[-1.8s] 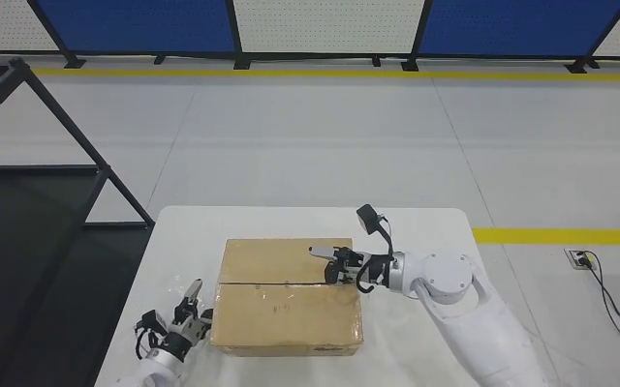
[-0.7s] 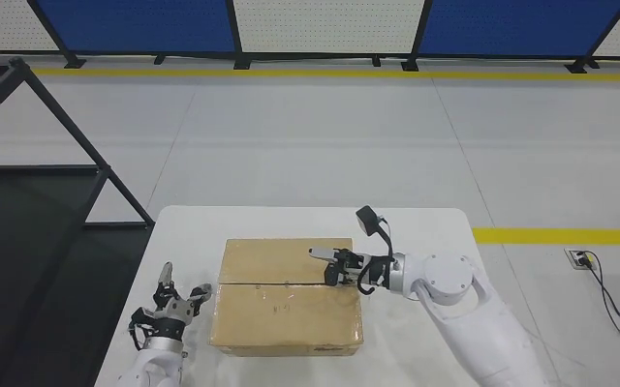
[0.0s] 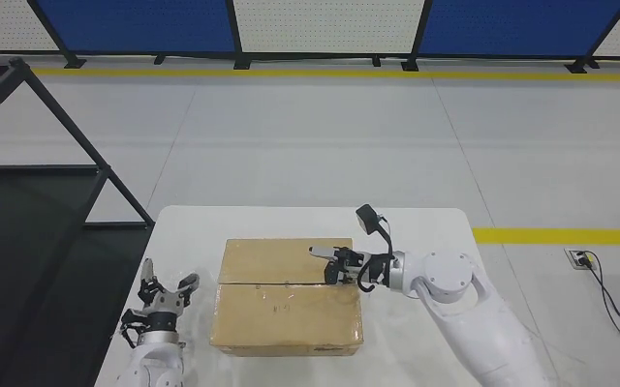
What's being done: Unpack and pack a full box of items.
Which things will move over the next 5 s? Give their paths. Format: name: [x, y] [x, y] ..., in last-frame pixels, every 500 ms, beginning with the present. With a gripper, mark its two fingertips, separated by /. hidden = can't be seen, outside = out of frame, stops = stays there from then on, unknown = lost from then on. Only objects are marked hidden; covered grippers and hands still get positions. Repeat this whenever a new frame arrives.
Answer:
clear tape strip: [194, 288] [194, 284] [193, 284] [192, 283] [191, 282] [190, 282] [188, 282] [187, 276] [191, 268] [201, 265] [212, 263]
robot's left gripper: [193, 278]/[143, 260] [173, 269]/[114, 260] [159, 265]/[94, 261] [155, 264]/[93, 259] [183, 275]/[140, 254] [182, 275]/[137, 255] [152, 266]/[91, 258] [153, 252]/[92, 245] [168, 243]/[109, 238] [196, 240]/[145, 235] [224, 241]/[185, 236]
robot's right gripper: [311, 248]/[328, 272] [308, 249]/[326, 273] [295, 258]/[314, 281] [292, 260]/[311, 283] [293, 262]/[311, 284] [292, 262]/[311, 284] [291, 260]/[312, 282] [293, 259]/[313, 281] [294, 260]/[313, 283] [296, 260]/[314, 282] [300, 255]/[317, 279]

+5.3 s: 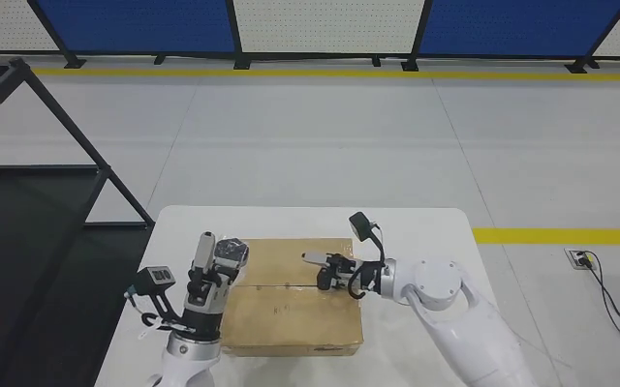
clear tape strip: [221, 263] [233, 263] [244, 263] [255, 263] [265, 265] [272, 267] [275, 273] [278, 282] [281, 291] stops
robot's left gripper: [236, 242]/[205, 236] [256, 242]/[236, 233] [271, 242]/[257, 233] [291, 244]/[285, 234] [303, 246]/[304, 235] [314, 248]/[320, 238] [323, 248]/[332, 239] [321, 243]/[328, 234] [228, 238]/[189, 238] [137, 278]/[82, 274] [163, 293]/[112, 284]
robot's right gripper: [304, 254]/[322, 278] [310, 254]/[326, 279] [324, 253]/[337, 278] [330, 256]/[341, 281] [338, 258]/[347, 284] [344, 257]/[352, 283] [353, 255]/[359, 281] [359, 255]/[364, 282] [369, 250]/[372, 274] [375, 254]/[384, 275] [332, 294]/[366, 279]

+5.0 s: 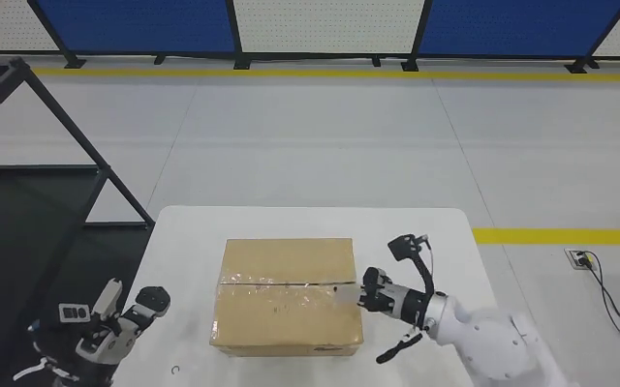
robot's left gripper: [162, 291]/[111, 282] [164, 306]/[112, 294] [173, 309]/[120, 298] [170, 308]/[114, 296] [167, 304]/[110, 292] [170, 303]/[115, 290] [177, 305]/[125, 291] [176, 286]/[122, 272] [201, 293]/[168, 274] [205, 289]/[180, 260] [226, 277]/[203, 242]
robot's right gripper: [335, 290]/[367, 277] [321, 304]/[362, 278] [311, 312]/[367, 272] [319, 294]/[344, 277] [330, 283]/[333, 281] [332, 274]/[332, 273] [321, 271]/[321, 271] [316, 270]/[317, 270] stops

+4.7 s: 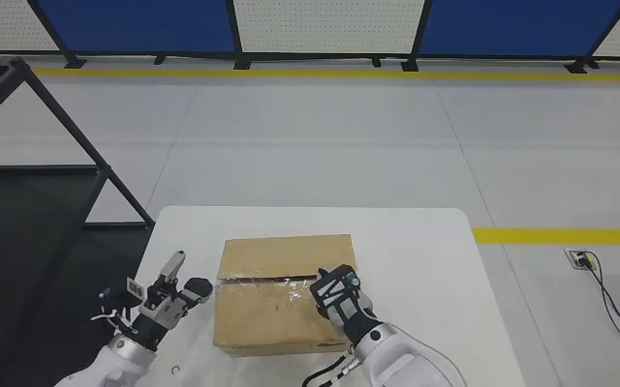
clear tape strip: [280, 289] [278, 288] [273, 283] [266, 277] [260, 272] [255, 267] [262, 264] [270, 260] [275, 261] [269, 260] [267, 260]
robot's left gripper: [206, 283]/[178, 252] [229, 278]/[210, 244] [229, 281]/[213, 246] [230, 284]/[214, 249] [229, 285]/[212, 250] [228, 285]/[209, 250] [229, 285]/[212, 249] [233, 284]/[217, 247] [235, 282]/[220, 246] [233, 283]/[217, 247] [232, 284]/[215, 248]
robot's right gripper: [318, 271]/[318, 271] [314, 272]/[314, 272] [304, 269]/[304, 268] [291, 258]/[292, 258] [282, 251]/[282, 251] [270, 248]/[270, 248] [286, 244]/[286, 244] [309, 236]/[310, 236] [319, 236]/[320, 236] [307, 236]/[308, 235] [301, 237]/[302, 236]

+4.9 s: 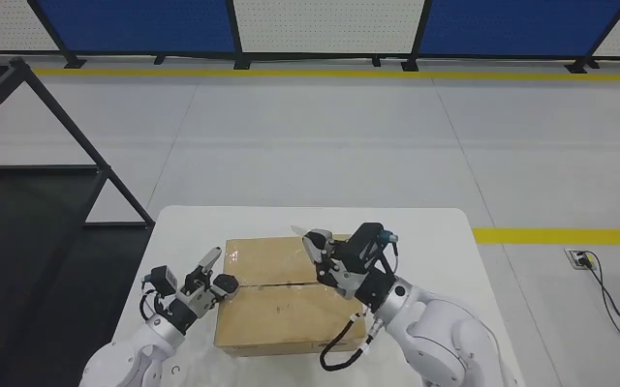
clear tape strip: [266, 260] [270, 259] [277, 261] [282, 264] [286, 266] [281, 265] [266, 260] [255, 258] [248, 258] [243, 258] [242, 258]
robot's left gripper: [232, 284]/[216, 248] [231, 285]/[214, 249] [232, 286]/[216, 250] [234, 287]/[219, 251] [235, 287]/[220, 251] [235, 288]/[221, 252] [230, 289]/[211, 254] [220, 286]/[197, 251] [214, 286]/[188, 251] [213, 285]/[185, 251] [217, 279]/[188, 245]
robot's right gripper: [302, 237]/[303, 236] [308, 234]/[308, 233] [324, 238]/[324, 238] [333, 242]/[334, 242] [336, 248]/[337, 248] [333, 244]/[334, 244] [297, 235]/[298, 235] [281, 233]/[282, 232] [265, 235]/[265, 234] [255, 236]/[255, 236] [253, 236]/[254, 235]

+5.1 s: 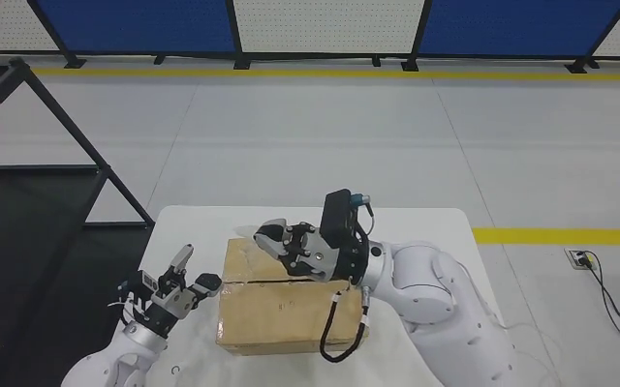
clear tape strip: [242, 257] [248, 256] [264, 256] [276, 259] [282, 263] [285, 269] [288, 272] [290, 275] [293, 277] stops
robot's left gripper: [216, 279]/[187, 245] [227, 279]/[205, 243] [229, 282]/[210, 245] [231, 283]/[213, 246] [242, 280]/[230, 243] [260, 281]/[254, 242] [274, 281]/[272, 242] [283, 280]/[284, 241] [290, 281]/[294, 241] stops
robot's right gripper: [254, 235]/[255, 235] [262, 232]/[263, 232] [296, 228]/[297, 228] [318, 233]/[318, 233] [324, 238]/[324, 238] [325, 242]/[325, 241] [328, 246]/[328, 246] [331, 248]/[331, 248] [337, 251]/[337, 251] [344, 252]/[344, 252] [343, 257]/[345, 254]

